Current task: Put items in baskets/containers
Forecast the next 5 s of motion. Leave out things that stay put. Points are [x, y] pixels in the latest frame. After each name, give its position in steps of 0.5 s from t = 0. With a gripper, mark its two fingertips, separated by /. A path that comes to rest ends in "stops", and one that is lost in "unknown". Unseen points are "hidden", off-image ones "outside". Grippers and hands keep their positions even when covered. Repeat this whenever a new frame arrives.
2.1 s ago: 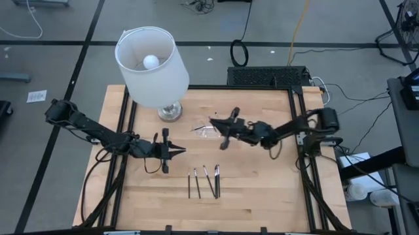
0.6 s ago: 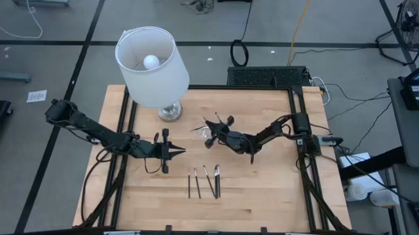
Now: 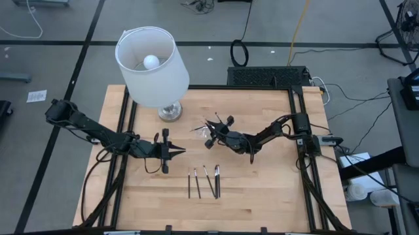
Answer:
robot's right gripper: [205, 122]/[207, 121] [202, 130]/[203, 128] [213, 164]/[213, 164] [215, 176]/[215, 176] [217, 179]/[217, 179] [216, 178]/[216, 178] [216, 175]/[216, 175] [219, 175]/[219, 175] [222, 174]/[222, 174] [218, 173]/[218, 172] [215, 172]/[219, 165]

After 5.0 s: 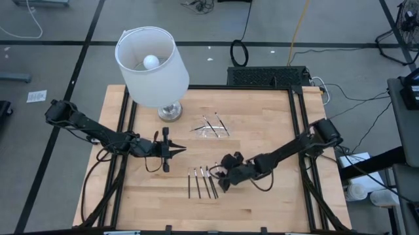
slim black makeup brush: [219, 178] [219, 178] [220, 177] [221, 175] [224, 162] [230, 131] [221, 123] [219, 121] [219, 123] [220, 125] [222, 126]
robot's right gripper: [215, 172]/[219, 165] [216, 174]/[221, 167] [224, 171]/[227, 166] [225, 169]/[225, 168] [216, 156]/[216, 156] [227, 126]/[227, 126] [214, 118]/[214, 118] [216, 116]/[216, 116] [216, 118]/[216, 118] stops

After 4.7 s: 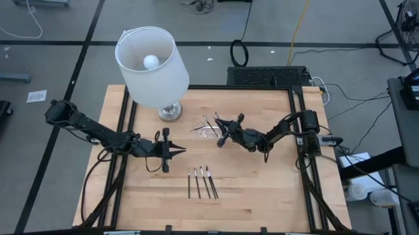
slim black makeup brush: [213, 182] [213, 182] [213, 182] [213, 182] [213, 182] [213, 182] [213, 182] [214, 182] [219, 180] [229, 166] [235, 151]
robot's left gripper: [186, 149]/[186, 151] [186, 154]/[186, 155] [182, 169]/[181, 170] [189, 163]/[189, 165] [207, 176]/[206, 178] [211, 177]/[211, 178] [210, 176]/[210, 178] [210, 175]/[210, 177] [211, 175]/[211, 176] stops
robot's right gripper: [215, 120]/[216, 119] [214, 125]/[215, 123] [224, 157]/[224, 157] [226, 162]/[226, 162] [228, 167]/[228, 167] [228, 169]/[228, 169] [226, 169]/[226, 169] [227, 170]/[227, 170] [227, 170]/[227, 170] [226, 169]/[226, 169] [247, 154]/[247, 154]

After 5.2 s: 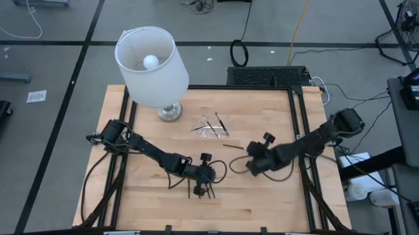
slim black makeup brush: [236, 148] [235, 146] [231, 151] [225, 150] [222, 150] [221, 152] [219, 156] [215, 162] hidden hidden hidden
robot's left gripper: [216, 175]/[215, 176] [215, 173]/[215, 175] [215, 172]/[215, 174] [215, 164]/[215, 166] [214, 155]/[214, 157] [214, 151]/[214, 153] [210, 150]/[210, 151] [199, 160]/[199, 161] [198, 166]/[198, 167] [195, 169]/[196, 170] [195, 168]/[195, 170]
robot's right gripper: [250, 145]/[250, 145] [246, 148]/[246, 148] [235, 166]/[235, 166] [232, 162]/[232, 162] [220, 163]/[220, 163] [214, 160]/[214, 160] [217, 164]/[217, 164] [221, 165]/[220, 162] [219, 156]/[217, 150] [220, 159]/[218, 154] [218, 159]/[217, 156]

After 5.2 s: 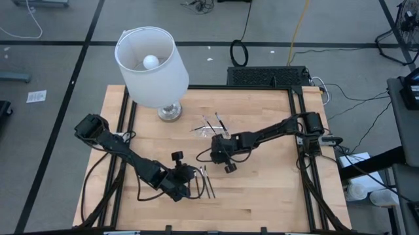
slim black makeup brush: hidden hidden hidden [212, 180] [211, 181] [209, 182] [208, 179] [207, 173] [198, 160] [184, 146] [187, 130]
robot's left gripper: [195, 168]/[195, 170] [191, 166]/[191, 168] [185, 171]/[186, 173] [202, 176]/[202, 186] [210, 180]/[209, 193] [214, 176]/[213, 187] [213, 182]/[213, 183] [211, 173]/[211, 174] [197, 159]/[197, 160] [184, 145]/[184, 146] [186, 127]/[186, 127]
robot's right gripper: [217, 159]/[217, 158] [207, 162]/[207, 162] [212, 176]/[211, 176] [212, 186]/[212, 186] [211, 185]/[211, 185] [210, 185]/[210, 185] [210, 185]/[210, 185] [209, 181]/[208, 178] [208, 175]/[208, 168] [210, 185]/[209, 180] [218, 191]/[218, 190]

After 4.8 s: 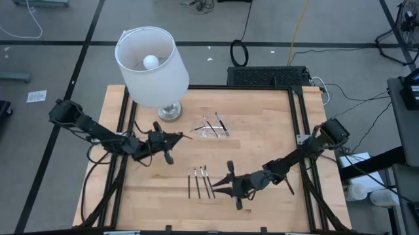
slim black makeup brush: [185, 136] [191, 125] [195, 124] [197, 127] [199, 130] stops
robot's left gripper: [183, 134]/[184, 134] [189, 121]/[189, 121] [194, 120]/[195, 121] [194, 120]/[195, 122] [190, 127]/[192, 130] [188, 160]/[189, 164] [189, 158]/[189, 162] stops
robot's right gripper: [213, 190]/[212, 187] [219, 189]/[219, 189] [221, 185]/[221, 185] [221, 189]/[221, 189] [221, 189]/[221, 189] [220, 182]/[220, 182] [203, 171]/[203, 171] [201, 176]/[202, 172] [201, 178]/[203, 170] [205, 174]/[208, 167] [205, 174]/[209, 167]

